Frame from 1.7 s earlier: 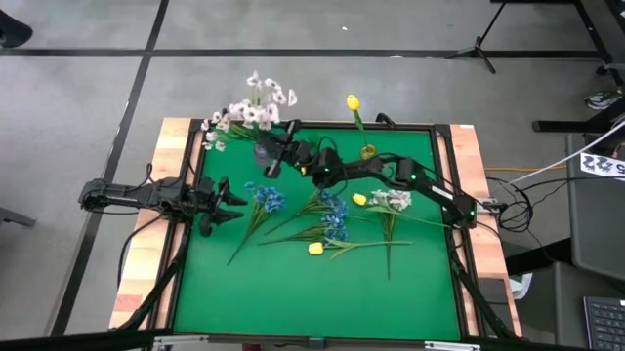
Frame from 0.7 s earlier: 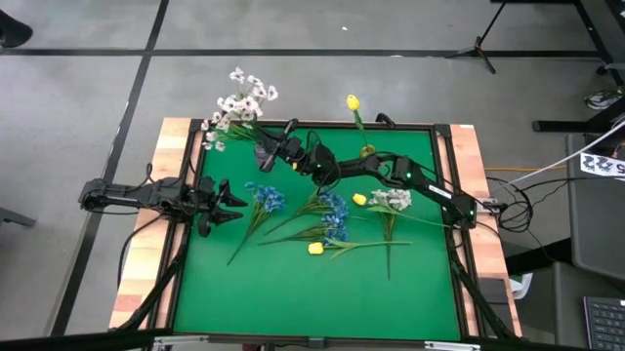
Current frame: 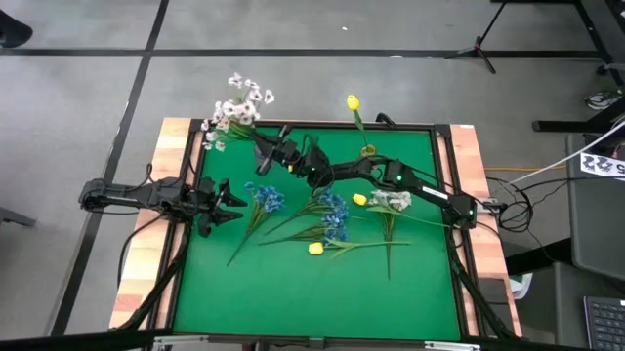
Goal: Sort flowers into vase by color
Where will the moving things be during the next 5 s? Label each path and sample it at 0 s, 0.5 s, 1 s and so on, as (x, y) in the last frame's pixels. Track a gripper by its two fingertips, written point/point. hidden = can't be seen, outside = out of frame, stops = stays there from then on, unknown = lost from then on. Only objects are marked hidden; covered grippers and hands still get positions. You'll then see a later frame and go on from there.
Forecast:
white flower bunch: (229, 136) (229, 136) (229, 136) (229, 136) (229, 136) (229, 136) (229, 136) (229, 136) (229, 136) (226, 131) (228, 120)

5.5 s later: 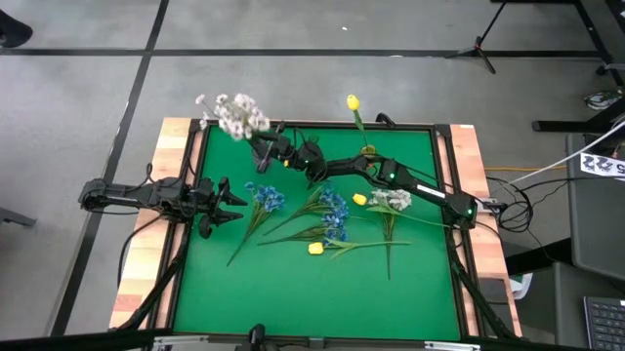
white flower bunch: (247, 126) (248, 131) (248, 136) (250, 140) (254, 142) (253, 143) (254, 144) (253, 146) stops
robot's right gripper: (246, 136)/(250, 129) (245, 139)/(248, 131) (240, 139)/(243, 131) (239, 140)/(242, 131) (238, 144)/(241, 136) (242, 146)/(244, 137) (244, 152)/(245, 143) (254, 148)/(255, 138) (259, 152)/(259, 142) (281, 155)/(280, 146) (354, 156)/(353, 146)

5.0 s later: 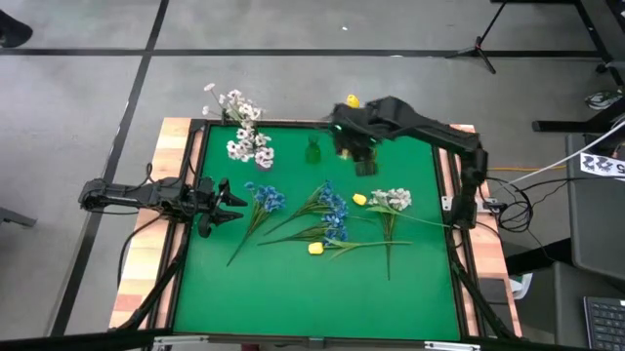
robot's right gripper: (354, 156)/(353, 146) (395, 181)/(400, 171) (391, 242)/(397, 235) (391, 252)/(398, 246) (390, 252)/(399, 245) (384, 247)/(397, 237) (388, 246)/(400, 236) (400, 236)/(413, 226) (396, 226)/(409, 217) (385, 235)/(397, 226) (384, 231)/(396, 220)

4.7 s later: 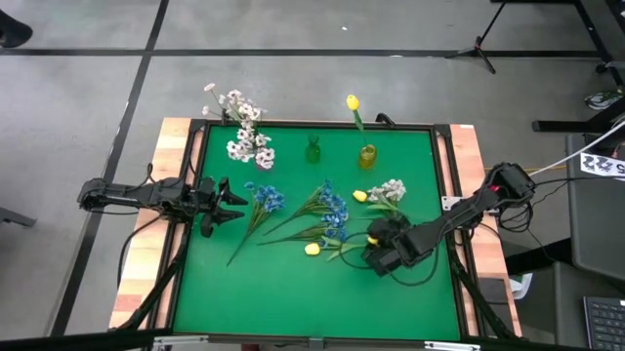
white flower bunch: (392, 213) (392, 213) (392, 213) (390, 213) (375, 202) (358, 186) (349, 162) (346, 149) (339, 135) (336, 121) (332, 112)
yellow tulip: (394, 210) (394, 210) (394, 210) (392, 209) (375, 204) (358, 202) (354, 211) (349, 208) (348, 204) stops
blue flower bunch: (312, 207) (312, 207) (312, 207) (312, 206) (305, 205) (297, 204) stops
robot's right gripper: (366, 241)/(377, 230) (390, 238)/(403, 228) (392, 240)/(404, 231) (394, 239)/(399, 234) (390, 233)/(391, 233) (374, 205)/(374, 204) (368, 174)/(369, 174) (373, 156)/(373, 156) (377, 131)/(378, 131) (349, 151)/(349, 150) (320, 126)/(320, 126)

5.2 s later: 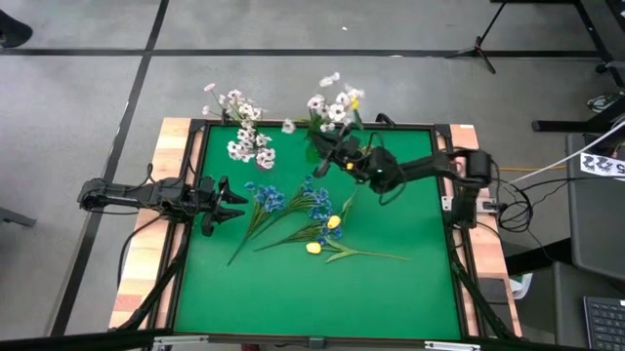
white flower bunch: (234, 117) (234, 117) (234, 117) (234, 117) (234, 117) (234, 118) (233, 120) (234, 123) (234, 124) (233, 125) (231, 129)
white flower bunch: (327, 114) (297, 110) (287, 109) (285, 108) (283, 108) (274, 108) (274, 110) (273, 114) (273, 119) (275, 123) (273, 124)
robot's right gripper: (309, 128)/(309, 128) (279, 122)/(279, 122) (271, 125)/(271, 124) (271, 124)/(271, 124) (269, 122)/(269, 122) (266, 126)/(266, 125) (266, 129)/(267, 129) (265, 135)/(266, 135) (263, 139)/(269, 131) (261, 147)/(268, 137) (260, 152)/(265, 141)

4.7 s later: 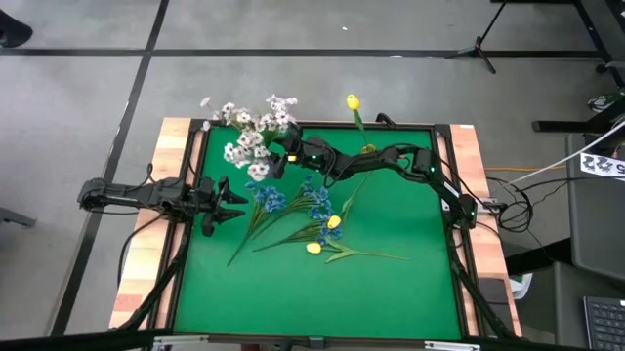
white flower bunch: (250, 156) (257, 157) (263, 158) (263, 158) (261, 158) (261, 158) (263, 157) (262, 158) (257, 158) (249, 157) (248, 157)
white flower bunch: (275, 125) (271, 124) (269, 123) (270, 124) (270, 128) (270, 131) (269, 129) (266, 130) stops

